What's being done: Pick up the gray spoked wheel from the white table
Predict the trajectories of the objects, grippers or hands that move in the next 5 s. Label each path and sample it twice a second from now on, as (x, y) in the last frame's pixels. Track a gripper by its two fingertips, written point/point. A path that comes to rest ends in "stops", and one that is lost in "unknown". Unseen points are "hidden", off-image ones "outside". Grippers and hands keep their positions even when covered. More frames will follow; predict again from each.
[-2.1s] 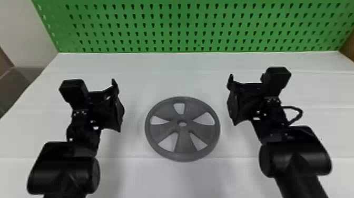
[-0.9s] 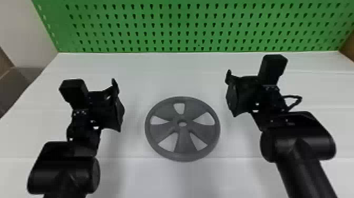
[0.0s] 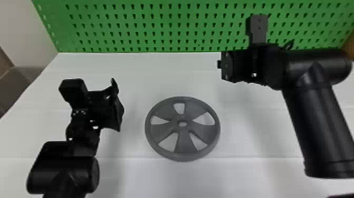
robot's left gripper: (84, 82)/(114, 80) (84, 80)/(115, 79) (88, 76)/(118, 76) (92, 72)/(122, 74) (94, 69)/(124, 71) (95, 66)/(126, 69) stops
robot's right gripper: (220, 64)/(247, 61) (217, 67)/(243, 63) (221, 77)/(246, 72) (222, 93)/(247, 87) (227, 106)/(253, 100) (232, 117)/(258, 113) (234, 117)/(260, 114) (232, 119)/(258, 115) (218, 116)/(243, 111) (204, 115)/(229, 111) (196, 118)/(221, 113)

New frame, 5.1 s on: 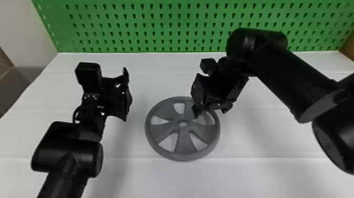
robot's left gripper: (95, 66)/(126, 69) (95, 66)/(125, 69) (95, 66)/(126, 69) (95, 66)/(125, 69) (95, 65)/(126, 68) (95, 65)/(125, 68) (91, 65)/(122, 67) (87, 63)/(119, 65) (85, 67)/(116, 69) (87, 68)/(119, 70) (89, 67)/(120, 69)
robot's right gripper: (196, 118)/(221, 113) (198, 117)/(222, 112) (203, 115)/(228, 113) (206, 116)/(232, 113) (211, 115)/(236, 112) (211, 121)/(237, 118) (212, 120)/(237, 118) (215, 120)/(240, 117) (211, 122)/(236, 119) (204, 126)/(229, 122) (205, 131)/(230, 128)

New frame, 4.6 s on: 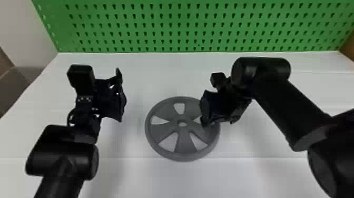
gray spoked wheel: (183, 128) (183, 128) (183, 128) (185, 132) (187, 136) (187, 135) (186, 127) (183, 98) (186, 64) (203, 41) (216, 42)
robot's right gripper: (204, 127)/(229, 123) (206, 132)/(229, 129) (211, 132)/(228, 131) (216, 133)/(225, 132) (221, 132)/(225, 131) (221, 131)/(225, 130) (220, 122)/(223, 122) (217, 96)/(221, 96) (222, 60)/(226, 61) (241, 43)/(245, 43) (258, 48)/(262, 48)

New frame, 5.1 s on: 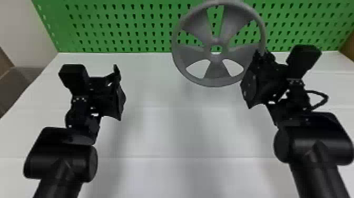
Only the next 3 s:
gray spoked wheel: (218, 43) (217, 52) (215, 61) (214, 63) (213, 65) stops
robot's left gripper: (85, 66)/(117, 66) (85, 68)/(117, 68) (86, 72)/(117, 71) stops
robot's right gripper: (259, 51)/(263, 51) (257, 63)/(262, 63) (255, 65)/(259, 65) (253, 68)/(258, 68) (253, 69)/(257, 69) stops

